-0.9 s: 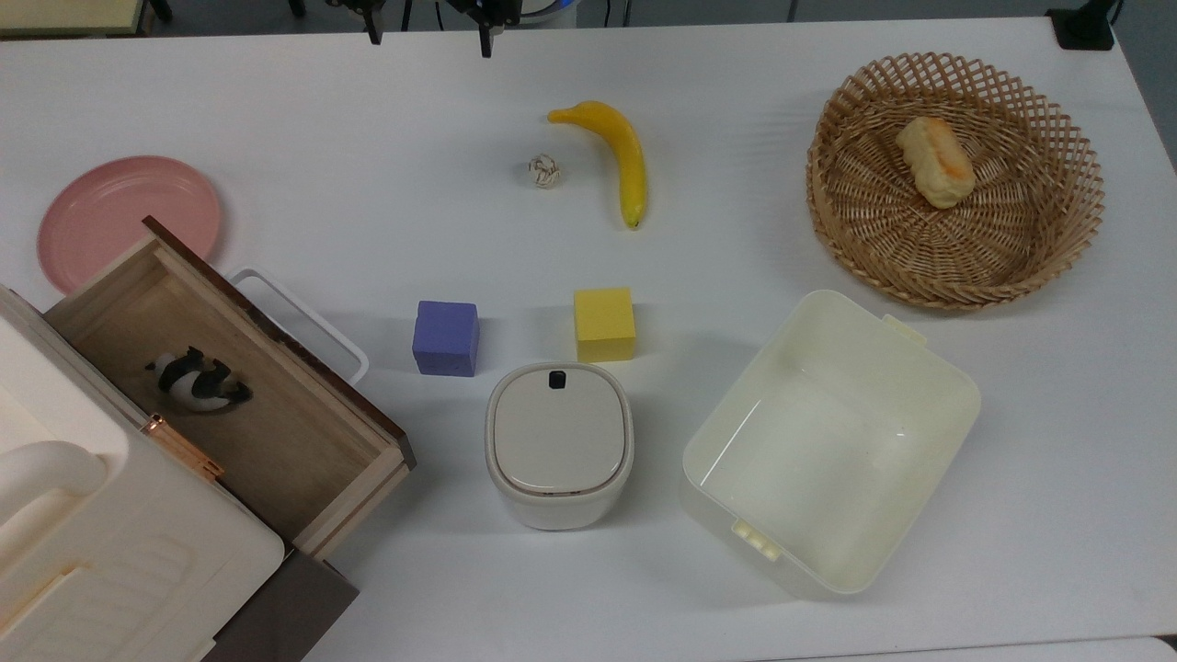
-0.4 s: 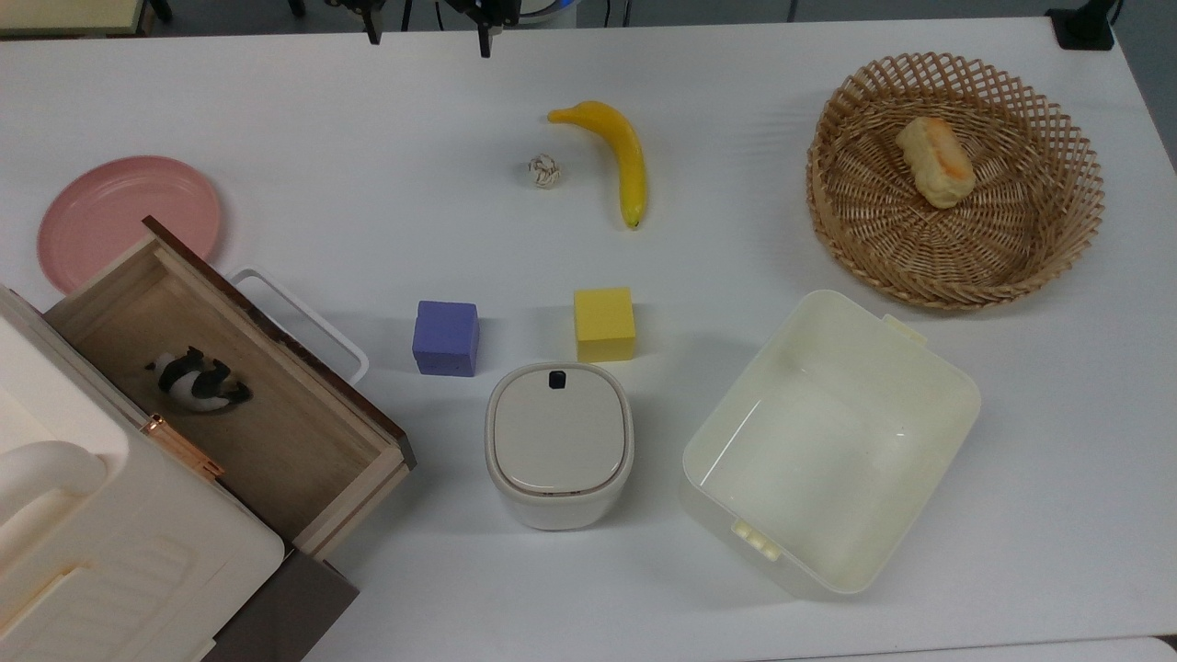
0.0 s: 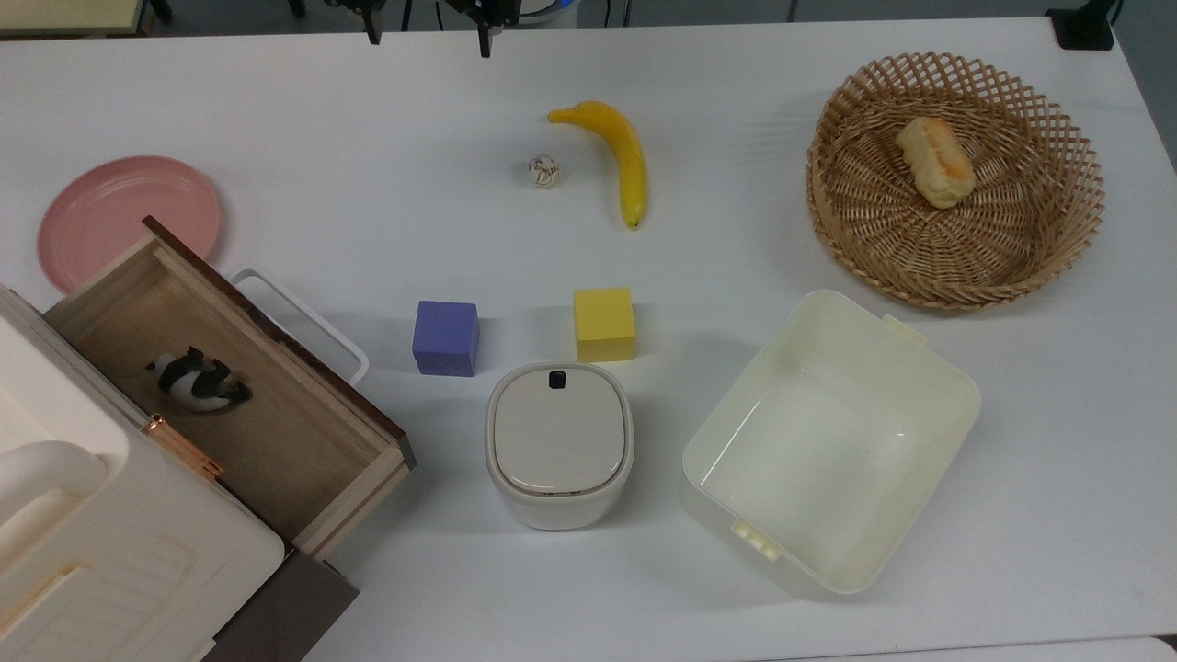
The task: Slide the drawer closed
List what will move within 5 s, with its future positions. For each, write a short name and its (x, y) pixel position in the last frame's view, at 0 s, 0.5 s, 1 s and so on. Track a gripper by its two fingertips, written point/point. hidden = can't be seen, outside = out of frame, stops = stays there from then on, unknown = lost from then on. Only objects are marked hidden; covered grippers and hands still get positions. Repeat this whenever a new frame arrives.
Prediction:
gripper: (382, 38)/(483, 49) (382, 38)/(483, 49) (389, 43)/(477, 51) (413, 52)/(455, 55) (434, 55)/(435, 55) (438, 70)/(439, 70) (440, 110)/(440, 110) (434, 210)/(435, 210) (394, 270)/(394, 270) (352, 306)/(353, 306) (333, 329)/(333, 330)

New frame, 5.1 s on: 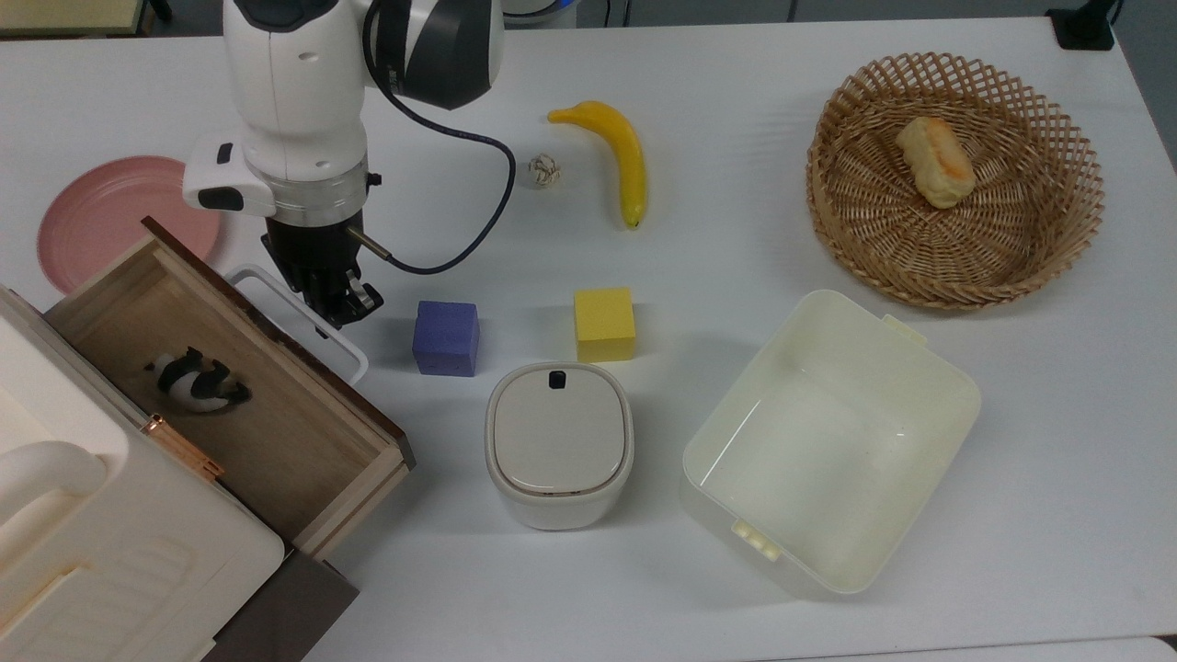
wooden drawer with white handle: (224, 390) (207, 404) (151, 449) (119, 476) stops
black and white toy: (199, 381) (179, 395) hidden hidden hidden hidden hidden hidden hidden hidden hidden
gripper: (330, 331)/(331, 331) (312, 346)/(313, 346) (246, 391)/(247, 392) (212, 414)/(212, 415) (207, 421)/(208, 422) (227, 422)/(228, 422) (325, 368)/(326, 369) (414, 247)/(415, 247) (449, 132)/(450, 133) (460, 60)/(480, 61) (399, 36)/(502, 45)

